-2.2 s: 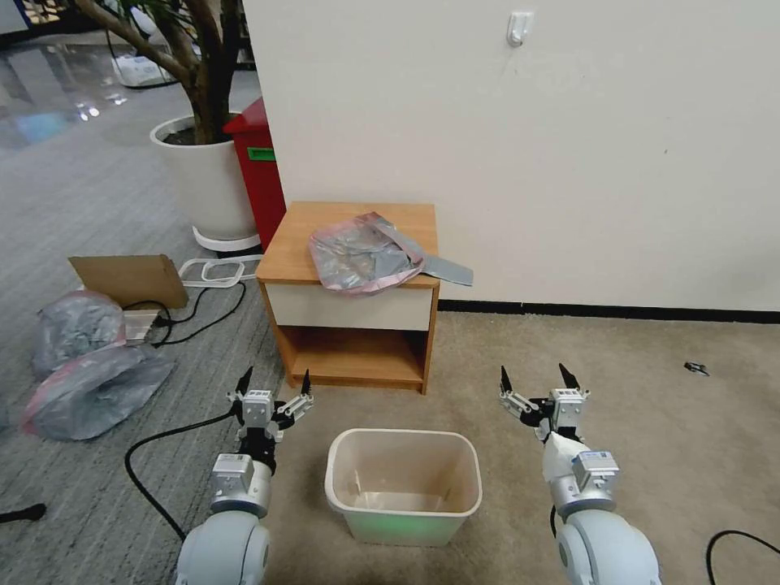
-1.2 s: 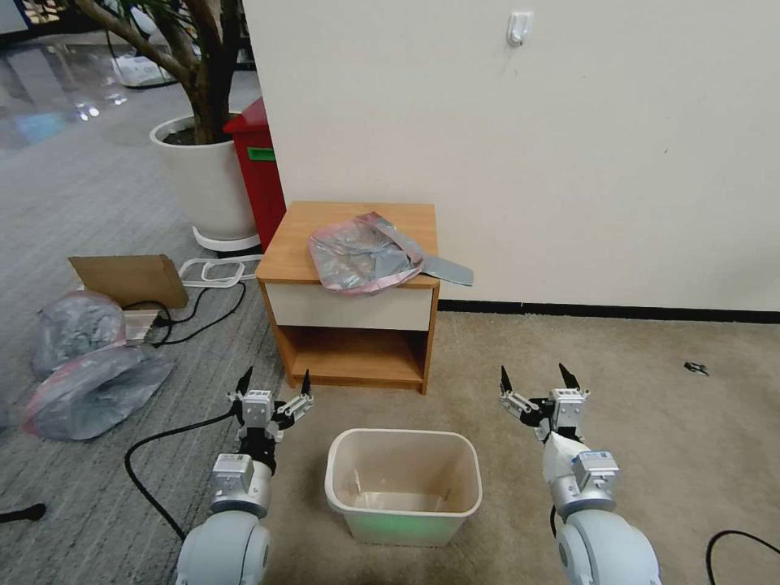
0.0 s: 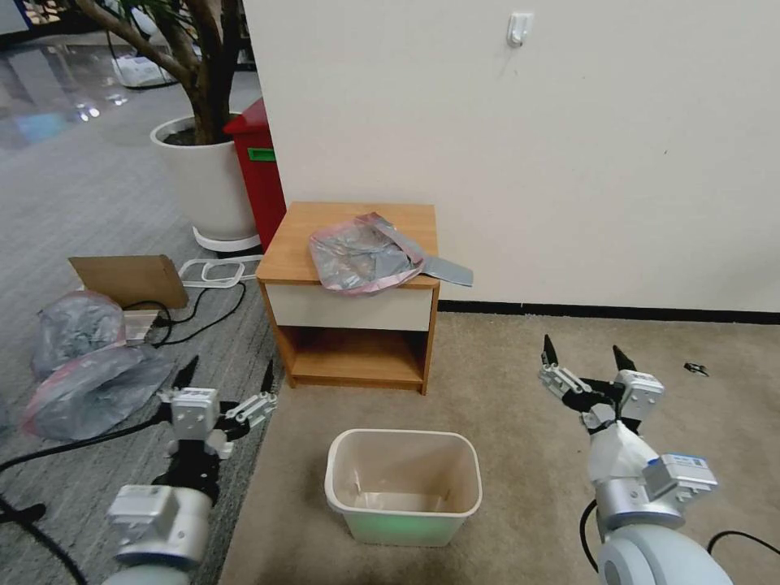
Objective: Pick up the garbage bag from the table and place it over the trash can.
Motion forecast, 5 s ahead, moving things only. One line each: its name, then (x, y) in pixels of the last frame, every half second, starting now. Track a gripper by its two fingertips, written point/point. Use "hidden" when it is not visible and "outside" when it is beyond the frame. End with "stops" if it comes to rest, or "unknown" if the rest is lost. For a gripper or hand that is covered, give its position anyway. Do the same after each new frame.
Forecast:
gray garbage bag with pink trim: (372, 256) (372, 256) (372, 256) (372, 256) (372, 256) (365, 264) (338, 341) (320, 441) (317, 473) stops
robot's left gripper: (200, 358)/(273, 361) (186, 371)/(260, 375) (186, 373)/(260, 375) (193, 368)/(266, 372) (197, 367)/(268, 372) (197, 366)/(267, 370) (196, 365)/(267, 369) (188, 359)/(260, 364) (183, 359)/(256, 363) (191, 365)/(263, 370) (227, 415)/(287, 422)
robot's right gripper: (613, 349)/(547, 339) (582, 356)/(524, 345) (490, 322)/(477, 287) (476, 304)/(468, 269) (456, 283)/(450, 261) (459, 271)/(458, 268) (431, 305)/(430, 305) (407, 412)/(407, 412) (441, 452)/(431, 445) (499, 456)/(470, 428) (501, 460)/(464, 425)

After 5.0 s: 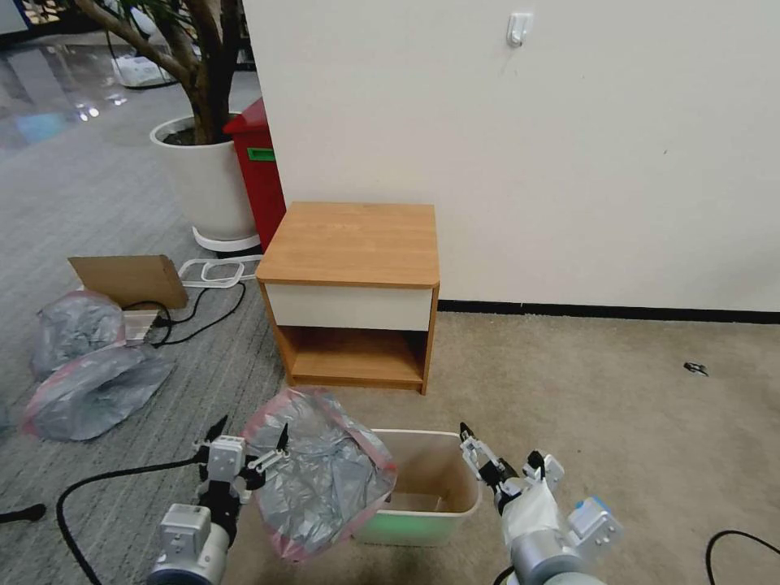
gray garbage bag with pink trim: (316, 472) (317, 472) (318, 473) (328, 474) (339, 473) (349, 473) (358, 474) (364, 478) (367, 481) (366, 470) (361, 447)
cream plastic trash can: (403, 484) (403, 484) (403, 484) (403, 484) (403, 484) (403, 484) (403, 484) (404, 485) (404, 489) (403, 477) (400, 452)
robot's left gripper: (227, 415)/(287, 422) (264, 404)/(304, 411) (257, 426)/(294, 431) (276, 440)/(310, 444) (290, 438)/(322, 443) (304, 440)/(335, 448) (312, 443)/(342, 451) (324, 453)/(353, 461) (332, 460)/(347, 463) (334, 448)/(338, 449) (332, 406)/(336, 407)
robot's right gripper: (501, 460)/(464, 425) (497, 465)/(459, 432) (498, 467)/(460, 433) (498, 464)/(460, 431) (498, 463)/(460, 429) (498, 462)/(461, 428) (494, 461)/(457, 428) (488, 459)/(449, 426) (487, 462)/(448, 430) (468, 445)/(421, 431) (431, 426)/(375, 436)

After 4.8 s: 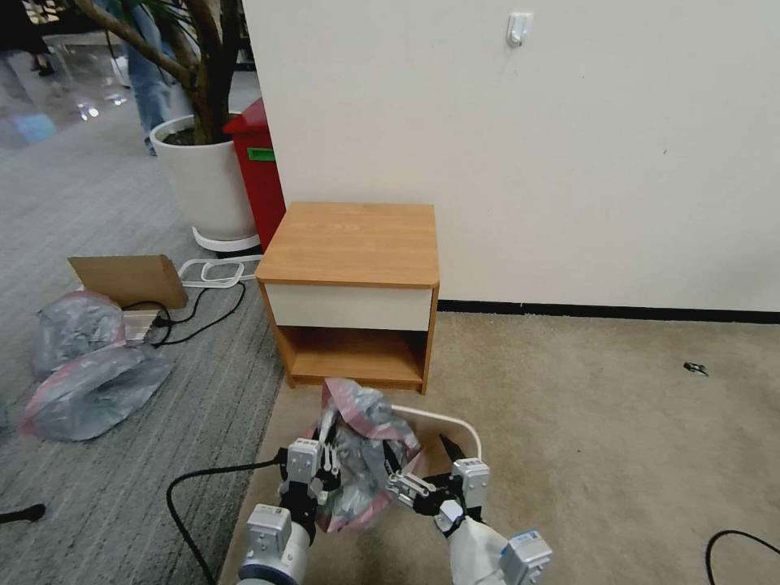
gray garbage bag with pink trim: (362, 452) (358, 440) (358, 435) (355, 435) (352, 438) (372, 422) (389, 399) (374, 405) (357, 401) (338, 382) (337, 373)
cream plastic trash can: (401, 456) (400, 446) (401, 444) (401, 444) (396, 439) (395, 439) (396, 439) (381, 430) (360, 413) (342, 390) (343, 380)
robot's left gripper: (331, 415)/(335, 416) (333, 396)/(337, 397) (334, 389)/(338, 390) (335, 388)/(339, 389) (327, 394)/(331, 394) (324, 404)/(328, 404) (326, 401)/(330, 402) (307, 394)/(310, 394) (296, 394)/(300, 394) (268, 379)/(272, 378) (271, 372)/(275, 371)
robot's right gripper: (438, 437)/(382, 445) (424, 420)/(370, 430) (413, 419)/(367, 425) (396, 409)/(380, 412) (393, 405)/(393, 405) (409, 369)/(409, 369) (453, 347)/(453, 347) (445, 356)/(443, 356) (444, 357)/(411, 371) (444, 401)/(394, 395) (401, 400)/(370, 372)

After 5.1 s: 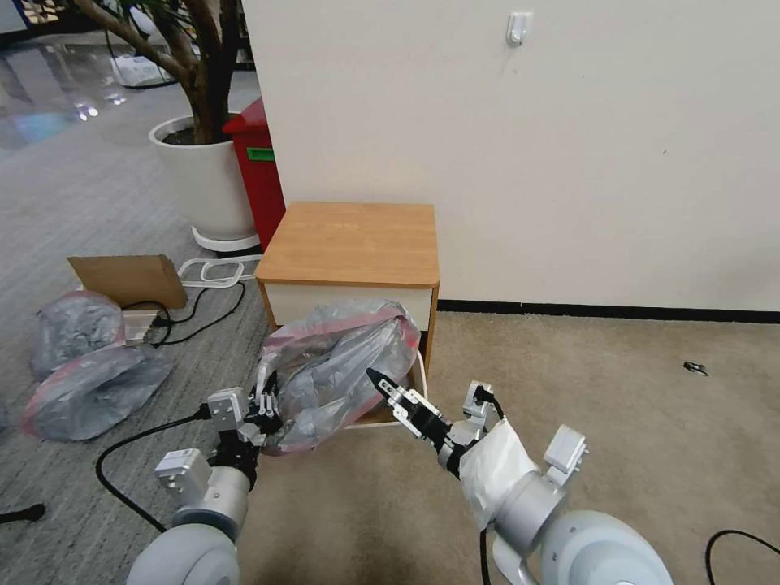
robot's right gripper: (401, 400)/(370, 373) (398, 394)/(372, 372) (382, 387)/(374, 381) (378, 393)/(378, 393) (396, 415)/(395, 415) (420, 413)/(405, 406) (455, 359)/(406, 368) (459, 364)/(400, 375) (482, 358)/(421, 368) (474, 367)/(412, 378) (488, 364)/(426, 372)

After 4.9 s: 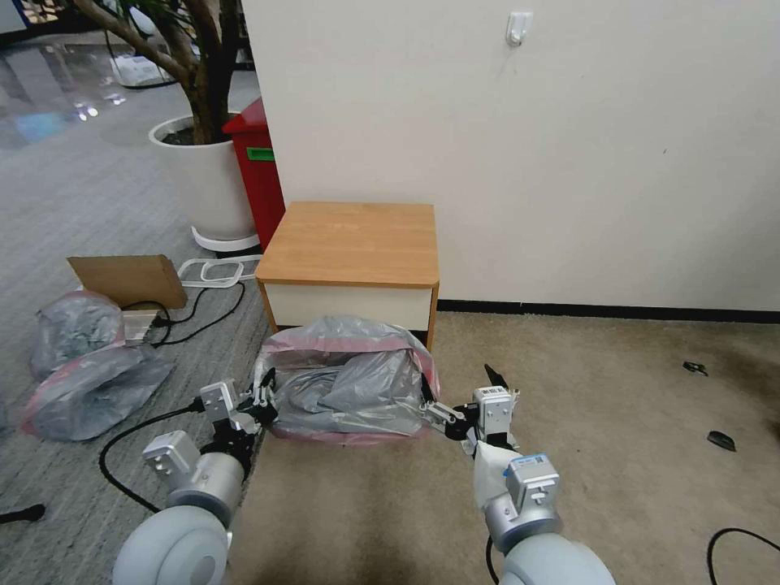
gray garbage bag with pink trim: (347, 380) (350, 384) (348, 381) (347, 380) (348, 380) (351, 382) (353, 382) (359, 383) (367, 386) (376, 388) (380, 388)
cream plastic trash can: (345, 379) (347, 381) (346, 380) (345, 379) (346, 380) (348, 381) (349, 381) (355, 384) (363, 389) (370, 392) (370, 389)
robot's left gripper: (270, 370)/(274, 368) (273, 371)/(276, 370) (271, 369)/(274, 368) (271, 369)/(274, 368) (272, 370)/(275, 369) (275, 369)/(278, 368) (277, 370)/(281, 368) (280, 375)/(284, 374) (290, 376)/(294, 376) (300, 371)/(303, 370) (302, 366)/(306, 366)
robot's right gripper: (486, 368)/(424, 377) (491, 349)/(428, 359) (480, 365)/(417, 378) (498, 364)/(434, 374) (492, 356)/(427, 367) (488, 345)/(424, 357) (467, 335)/(434, 343) (437, 334)/(437, 334) (465, 344)/(465, 344) (470, 375)/(469, 375) (467, 389)/(467, 389)

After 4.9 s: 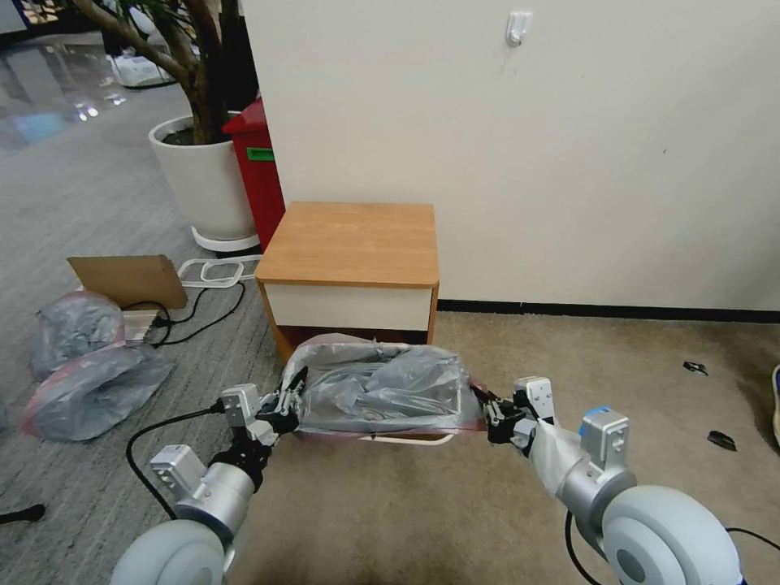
gray garbage bag with pink trim: (381, 389) (375, 384) (365, 381) (363, 382) (376, 379) (389, 377) (380, 363) (362, 373) (355, 378) (349, 384) (347, 380)
cream plastic trash can: (372, 389) (364, 389) (361, 384) (358, 380) (372, 381) (386, 381) (378, 366) (360, 373) (354, 378) stops
robot's left gripper: (302, 367)/(306, 366) (296, 371)/(299, 369) (297, 368)/(300, 366) (283, 357)/(285, 355) (300, 362)/(303, 360) (314, 360)/(316, 358) (307, 357)/(310, 355) (292, 359)/(295, 358) (288, 351)/(292, 351) (283, 340)/(288, 341) (284, 335)/(288, 336)
robot's right gripper: (470, 388)/(470, 388) (460, 387)/(460, 387) (440, 386)/(440, 386) (447, 386)/(446, 386) (454, 375)/(453, 375) (471, 377)/(471, 377) (478, 383)/(473, 385) (521, 352)/(485, 357) (417, 317)/(381, 351) (325, 353)/(319, 362) (324, 369)/(324, 369)

